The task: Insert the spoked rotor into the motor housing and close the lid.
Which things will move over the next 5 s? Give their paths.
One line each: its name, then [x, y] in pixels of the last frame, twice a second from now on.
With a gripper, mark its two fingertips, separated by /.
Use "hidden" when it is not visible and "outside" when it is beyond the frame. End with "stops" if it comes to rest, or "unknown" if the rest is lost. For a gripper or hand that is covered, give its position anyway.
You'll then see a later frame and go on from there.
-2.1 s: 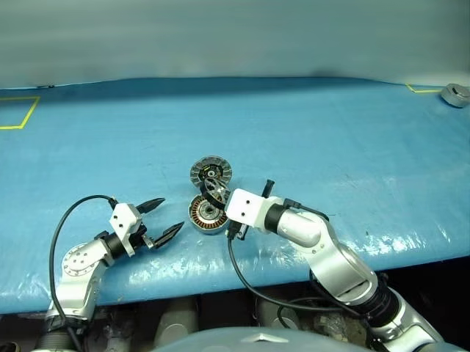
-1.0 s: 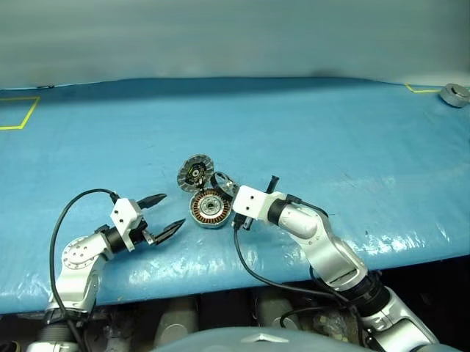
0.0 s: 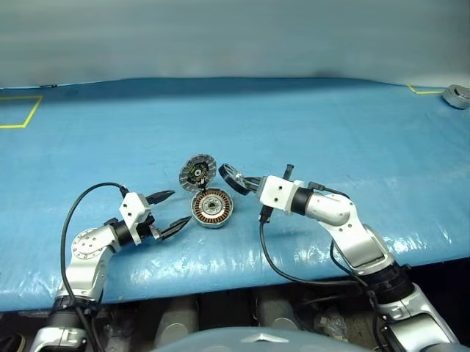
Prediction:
spoked rotor: [234, 180] [227, 181] [226, 179] [239, 170] [230, 176] [243, 178] [251, 183] [255, 186] [256, 187] [256, 188] [252, 191]
right gripper: [238, 182]/[240, 177] [231, 182]/[233, 177] [230, 181]/[231, 176] [243, 173]/[245, 167] [233, 178]/[236, 173] [245, 179]/[249, 174] [251, 184]/[256, 178] [252, 188]/[258, 181] [255, 190]/[261, 182] [257, 192]/[263, 183] [252, 196]/[260, 186]

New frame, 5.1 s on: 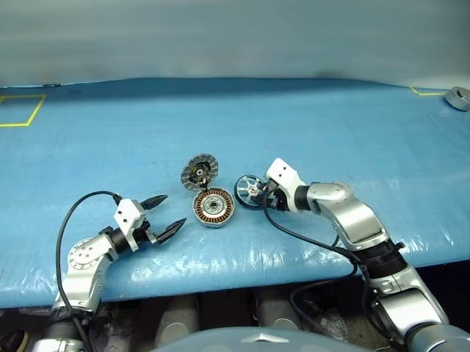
spoked rotor: [250, 192] [250, 192] [240, 188] [221, 193] [223, 194] [223, 197] [222, 202] [218, 203] [215, 205] stops
left gripper: [167, 196]/[187, 218] [167, 196]/[187, 218] [170, 197]/[188, 219] [173, 196]/[190, 220] [173, 196]/[190, 220] [172, 196]/[190, 220] [172, 198]/[189, 220] [171, 198]/[189, 221] [171, 199]/[188, 223] [167, 196]/[185, 217] [160, 188]/[176, 203]
right gripper: [251, 197]/[258, 186] [250, 197]/[258, 186] [243, 196]/[248, 185] [225, 202]/[230, 190] [228, 202]/[231, 190] [228, 205]/[231, 192] [226, 207]/[228, 194] [220, 202]/[222, 193] [213, 197]/[217, 192] [217, 193]/[220, 190] [231, 180]/[233, 177]

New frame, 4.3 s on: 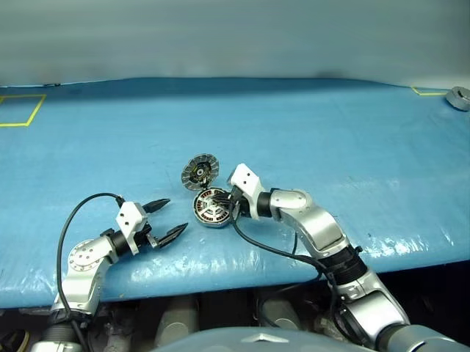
round silver motor lid: [201, 172] [201, 172] [201, 172] [200, 172] [202, 175] [207, 182] [213, 200] stops
left gripper: [170, 199]/[188, 223] [163, 191]/[179, 209] [155, 183]/[171, 195] [171, 156]/[173, 158] [210, 144]/[212, 147] [220, 162]/[222, 166] [220, 183]/[221, 186] [211, 190]/[211, 193] [193, 177]/[194, 180] [177, 194]/[178, 197] [172, 197]/[174, 200]
right gripper: [211, 198]/[215, 195] [225, 185]/[228, 182] [239, 173]/[241, 170] [253, 182]/[255, 179] [259, 198]/[261, 196] [263, 197]/[265, 194] [265, 195]/[268, 192] [263, 188]/[266, 186] [238, 184]/[241, 180] [211, 203]/[227, 182] [202, 212]/[220, 187]

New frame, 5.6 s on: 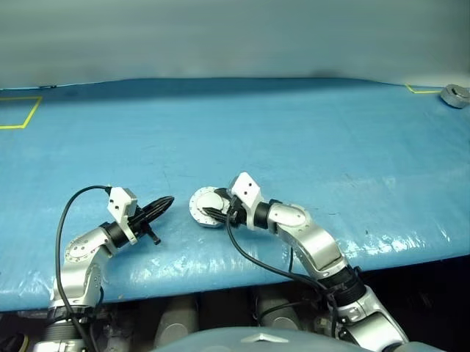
left gripper: [173, 197]/[174, 199] [172, 197]/[174, 199] [172, 197]/[173, 199] [170, 197]/[172, 199] [170, 197]/[172, 199] [170, 199]/[171, 201] [170, 199]/[171, 201] [170, 199]/[171, 201] [169, 199]/[170, 201] [184, 199]/[185, 202] [188, 204]/[189, 207]
right gripper: [202, 208]/[214, 191] [199, 207]/[214, 186] [196, 210]/[213, 184] [198, 209]/[211, 188] [198, 210]/[211, 188] [198, 210]/[211, 189] [195, 210]/[210, 189] stops

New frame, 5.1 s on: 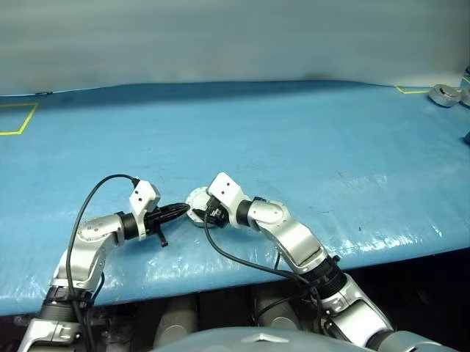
round silver motor lid: [206, 205] [208, 205] [206, 205] [205, 205] [203, 205] [202, 208] [202, 206] [211, 193] [211, 164] [205, 151] [201, 153]
round motor housing: [206, 208] [208, 208] [206, 209] [205, 209] [203, 209] [202, 210] [202, 208] [212, 196] [211, 168] [205, 155] [201, 156]
left gripper: [189, 205]/[189, 208] [187, 202]/[188, 205] [187, 201]/[188, 204] [186, 202]/[186, 205] [184, 202]/[185, 205] [181, 202]/[183, 205] [181, 201]/[182, 203] [173, 185]/[182, 190] [171, 168]/[184, 172] [177, 159]/[188, 158] [185, 156]/[193, 150]
right gripper: [192, 210]/[207, 190] [195, 213]/[212, 188] [202, 211]/[215, 195] [210, 208]/[217, 204] [218, 206]/[218, 213] [217, 210]/[217, 215] [217, 208]/[218, 213] [228, 192]/[228, 199] [231, 165]/[230, 174] [227, 152]/[227, 162] [223, 153]/[224, 163]

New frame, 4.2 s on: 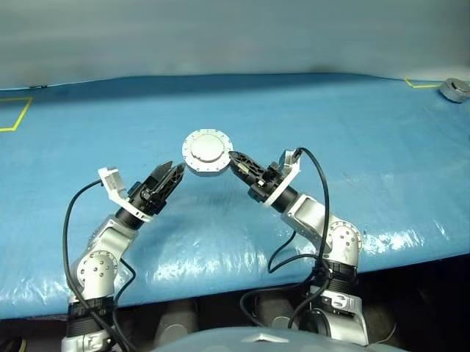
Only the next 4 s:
round silver motor lid: [208, 150] [204, 152] [199, 154] [189, 154] [169, 151] [148, 149] [107, 159] [100, 164] [95, 168]
round motor housing: [208, 154] [204, 156] [199, 157] [189, 157] [169, 154] [149, 151] [108, 162] [101, 168] [96, 172]
left gripper: [173, 161]/[184, 164] [181, 158]/[190, 155] [188, 155]/[195, 146] [184, 153]/[189, 142] [166, 151]/[166, 139] [147, 149]/[144, 137] [109, 157]/[104, 145] [57, 212]/[41, 185] [152, 177]/[173, 183]
right gripper: [229, 152]/[228, 161] [225, 153]/[226, 162] [222, 154]/[223, 163] [219, 153]/[221, 162] [217, 149]/[219, 156] [215, 146]/[218, 151] [213, 154]/[216, 159] [208, 166]/[211, 171] [255, 163]/[270, 160]

